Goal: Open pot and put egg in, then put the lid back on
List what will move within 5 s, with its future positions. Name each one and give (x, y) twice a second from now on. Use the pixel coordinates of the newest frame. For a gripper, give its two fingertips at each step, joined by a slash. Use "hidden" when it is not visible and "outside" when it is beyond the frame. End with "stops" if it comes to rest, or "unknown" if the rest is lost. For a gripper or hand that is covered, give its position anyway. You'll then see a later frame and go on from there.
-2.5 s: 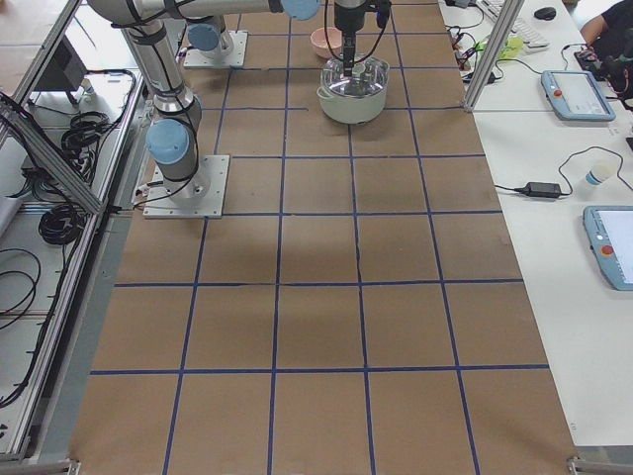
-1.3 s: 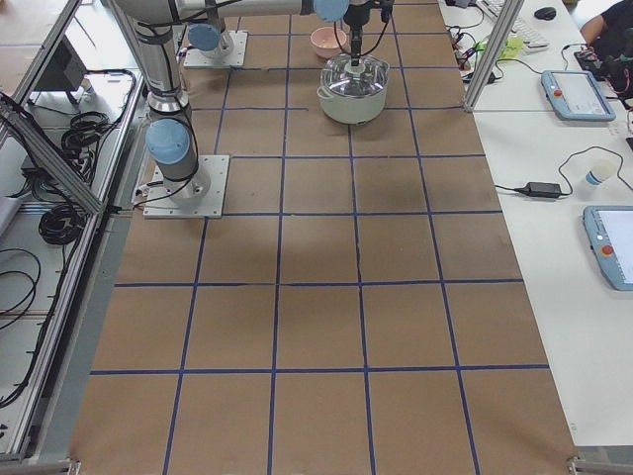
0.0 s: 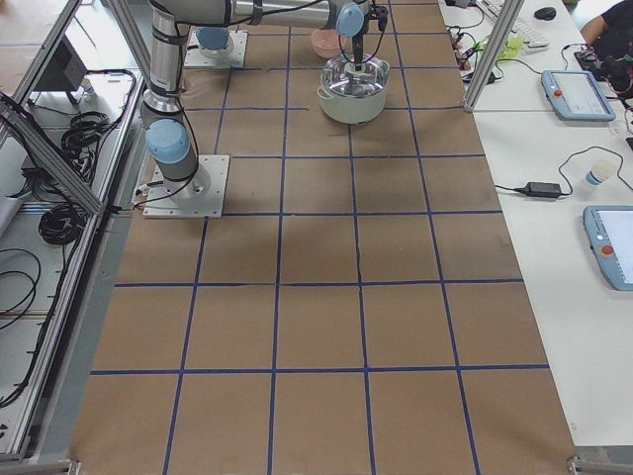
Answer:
robot's left gripper: (327, 3)/(327, 14) (328, 11)/(330, 22) (326, 17)/(331, 28) (324, 26)/(330, 37) (327, 33)/(333, 44) (325, 36)/(332, 47) (323, 37)/(331, 48) (324, 39)/(331, 49) (324, 41)/(331, 49) stops
robot's right gripper: (358, 55)/(358, 71) (357, 57)/(358, 72) (357, 60)/(357, 72) (357, 62)/(357, 73) (357, 63)/(357, 72) (359, 55)/(360, 63) (360, 49)/(360, 58) (360, 53)/(360, 63) (359, 59)/(360, 69) (355, 63)/(356, 75) (355, 64)/(355, 75)

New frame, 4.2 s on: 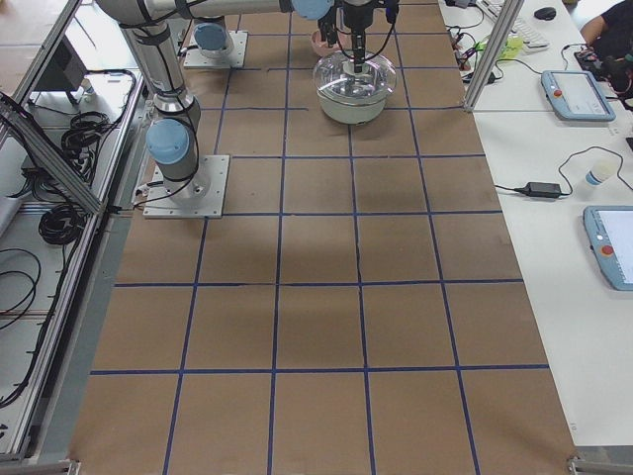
robot's left gripper: (324, 41)/(330, 50) (324, 44)/(329, 51) (325, 45)/(329, 50) (325, 45)/(329, 50) (330, 40)/(334, 45) (334, 35)/(338, 40) (341, 30)/(344, 35) (352, 27)/(356, 31) (359, 37)/(362, 41) (356, 54)/(359, 59) (353, 58)/(355, 64)

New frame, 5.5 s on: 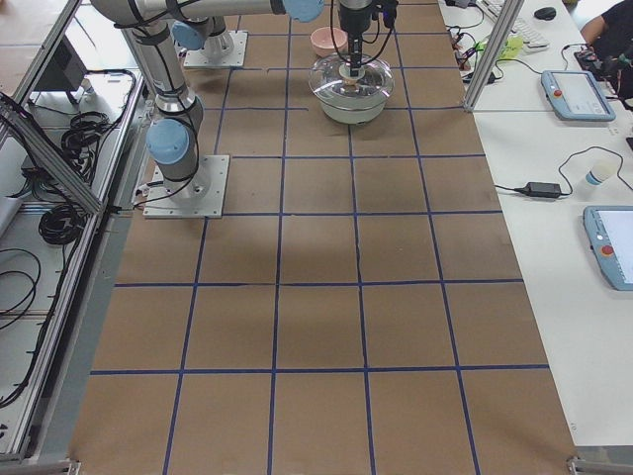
glass pot lid: (351, 80) (353, 75) (355, 68) (358, 62) (357, 65) (357, 68) (356, 71) stops
robot's left gripper: (355, 51)/(358, 61) (357, 14)/(361, 26) outside outside stops
robot's right gripper: (354, 64)/(355, 75) (356, 60)/(356, 71) (364, 51)/(363, 61) (362, 49)/(361, 58) (360, 54)/(359, 63) (358, 57)/(358, 66) (358, 59)/(357, 68) stops

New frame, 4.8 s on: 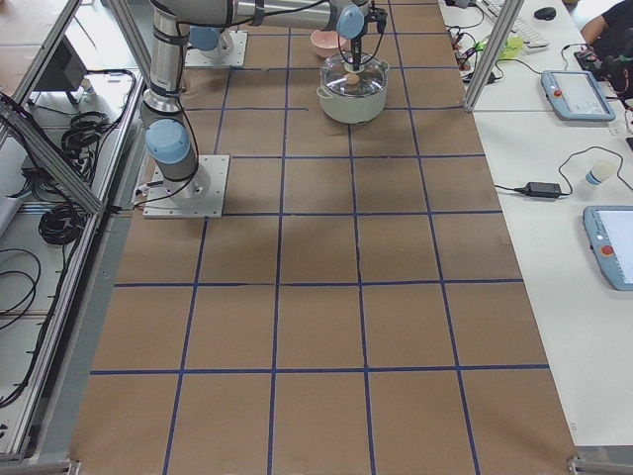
robot's right gripper: (356, 62)/(356, 71) (357, 62)/(358, 71) (355, 63)/(356, 73) (354, 52)/(356, 69) (357, 48)/(357, 65) (355, 52)/(354, 71) (351, 53)/(350, 73) stops

